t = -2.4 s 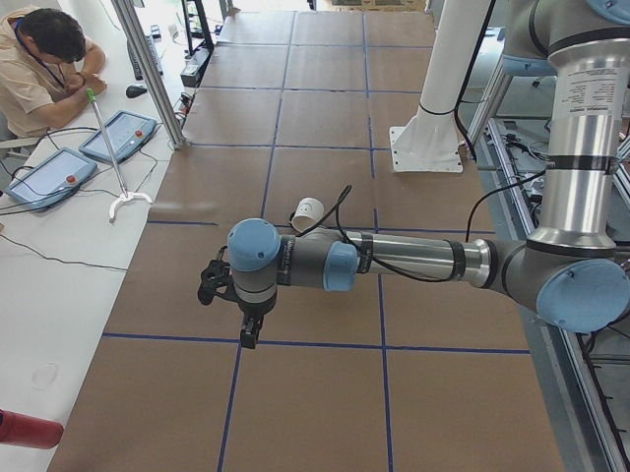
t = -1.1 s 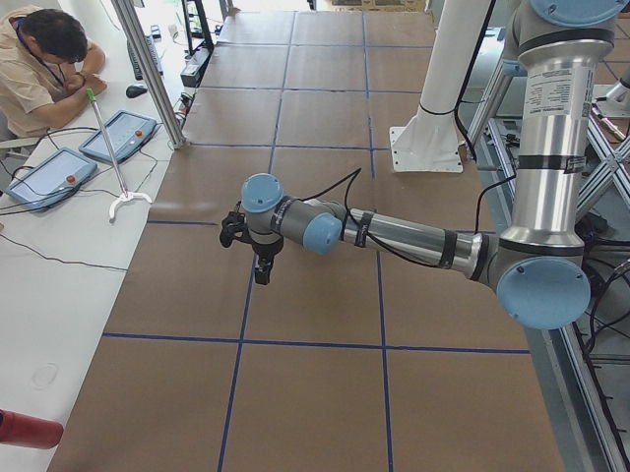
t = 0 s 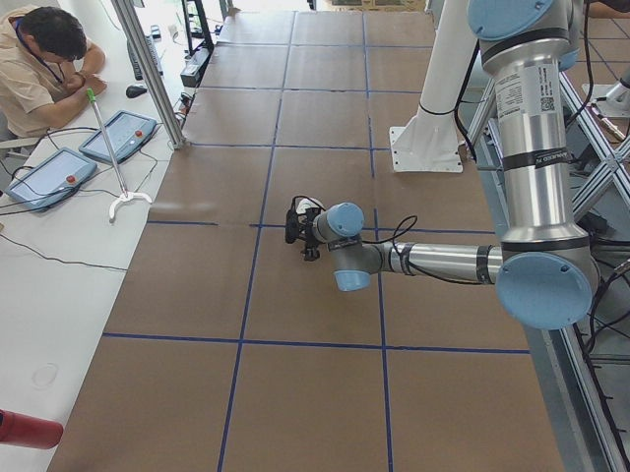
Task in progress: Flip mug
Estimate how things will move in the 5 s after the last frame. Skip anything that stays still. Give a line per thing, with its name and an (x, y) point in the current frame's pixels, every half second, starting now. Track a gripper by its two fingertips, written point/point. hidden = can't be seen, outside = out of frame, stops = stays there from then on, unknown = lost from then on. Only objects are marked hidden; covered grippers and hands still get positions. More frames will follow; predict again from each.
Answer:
white mug with black handle: (306, 215) (306, 215) (307, 215) (308, 207) (310, 192) (308, 178) (309, 163) (310, 148) (311, 135) stops
robot's left gripper: (303, 251)/(304, 224) (294, 234)/(297, 207) (303, 224)/(307, 200) (318, 211)/(321, 195) (312, 180)/(312, 178) (306, 163)/(306, 161) (303, 138)/(303, 137) (306, 120)/(305, 118) (310, 129)/(310, 128) (313, 132)/(308, 123) (310, 124)/(305, 107)

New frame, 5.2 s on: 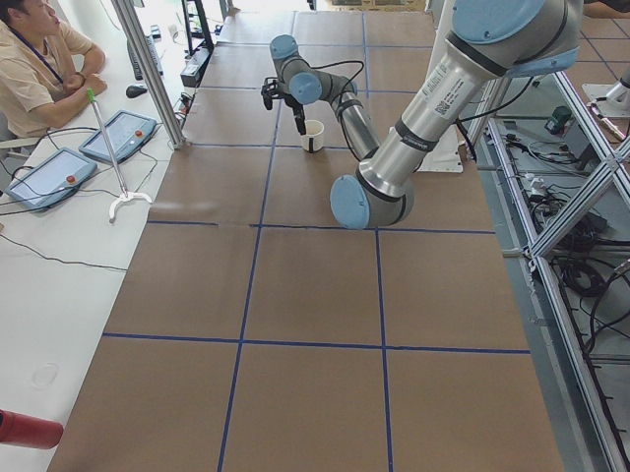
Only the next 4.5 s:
robot's left gripper: (303, 135)/(301, 116) (269, 205)/(280, 184) (262, 305)/(276, 276) (267, 351)/(277, 316) stops

